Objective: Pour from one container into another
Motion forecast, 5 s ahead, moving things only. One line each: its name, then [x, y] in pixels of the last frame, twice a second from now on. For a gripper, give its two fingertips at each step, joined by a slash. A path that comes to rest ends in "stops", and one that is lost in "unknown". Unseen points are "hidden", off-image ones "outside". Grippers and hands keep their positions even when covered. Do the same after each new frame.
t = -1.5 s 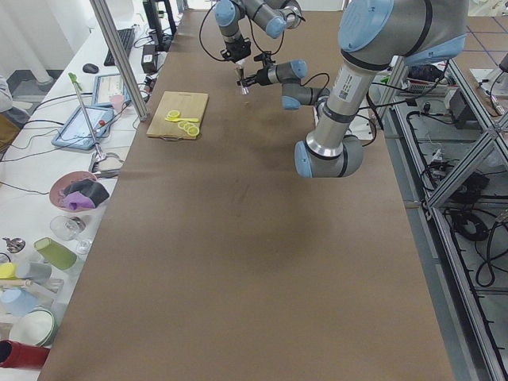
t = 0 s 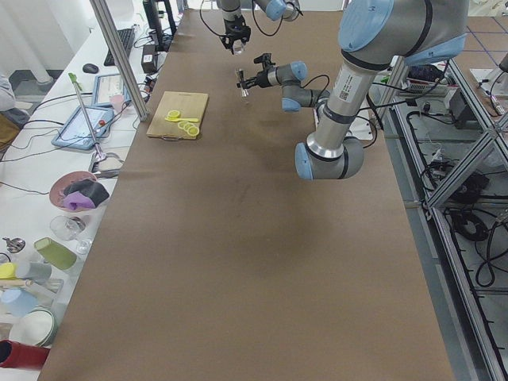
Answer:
steel double jigger: [241, 83] [238, 97] [236, 111] [232, 131] [227, 155] [225, 165] [225, 167] [226, 170] [226, 174] [228, 179] [230, 182]
small clear glass cup: [238, 47] [235, 43] [232, 39] [232, 37] [235, 35] [237, 37] [239, 40] [240, 47] [242, 54] [241, 60] [244, 66]
robot's left gripper: [238, 86]/[240, 85] [236, 96]/[239, 95] [232, 118]/[234, 116] [223, 143]/[226, 141] [221, 162]/[223, 159] [221, 171]/[223, 168] [220, 168]/[223, 166] [219, 171]/[221, 168] [221, 177]/[222, 174] [224, 183]/[225, 180] [226, 186]/[227, 183]
robot's right gripper: [243, 52]/[234, 56] [239, 47]/[230, 50] [235, 44]/[226, 45] [238, 47]/[228, 47] [240, 45]/[231, 44] [240, 45]/[232, 44] [241, 49]/[233, 48] [244, 57]/[236, 56] [246, 63]/[238, 62] [243, 68]/[236, 67] [246, 74]/[239, 74]

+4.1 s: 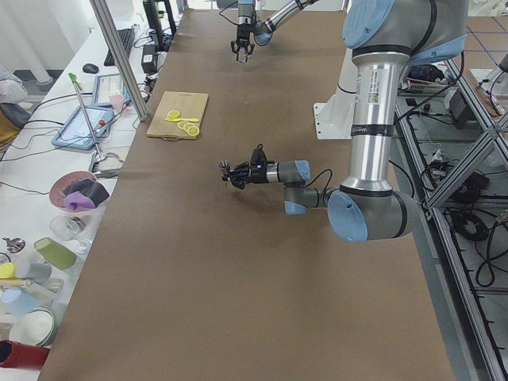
steel double jigger: [226, 175] [228, 180] [231, 182] [234, 182] [238, 181] [242, 180] stops
small clear glass cup: [242, 56] [241, 62] [245, 67] [249, 70] [251, 70] [253, 71] [255, 71] stops
robot's left gripper: [223, 178]/[224, 175] [225, 184]/[226, 181] [227, 187]/[227, 183] [231, 185]/[231, 181] [234, 185]/[234, 181] [237, 184]/[237, 180] [241, 185]/[241, 175] [255, 185]/[256, 169] [275, 193]/[279, 175] [274, 219]/[280, 198] [267, 231]/[275, 210]
robot's right gripper: [245, 64]/[238, 63] [243, 70]/[236, 69] [248, 75]/[240, 75] [255, 77]/[247, 78] [254, 75]/[246, 76] [258, 76]/[250, 78] [261, 78]/[253, 79] [263, 78]/[255, 80] [263, 78]/[255, 80] [263, 74]/[249, 76] [265, 69]/[250, 72]

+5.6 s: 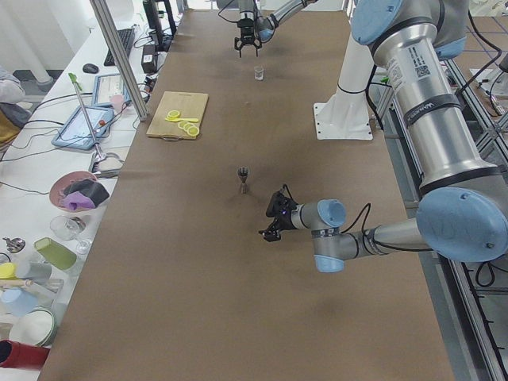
robot's left gripper: [260, 232]/[268, 211] [250, 240]/[255, 218] [238, 258]/[242, 235] [217, 284]/[230, 259] [209, 281]/[225, 255] [218, 272]/[231, 244] [221, 280]/[232, 252] stops
robot's right gripper: [255, 58]/[240, 59] [232, 44]/[219, 41] [221, 30]/[212, 25] [220, 26]/[213, 19] [227, 17]/[222, 10] [242, 11]/[240, 4] [245, 4]/outside stops

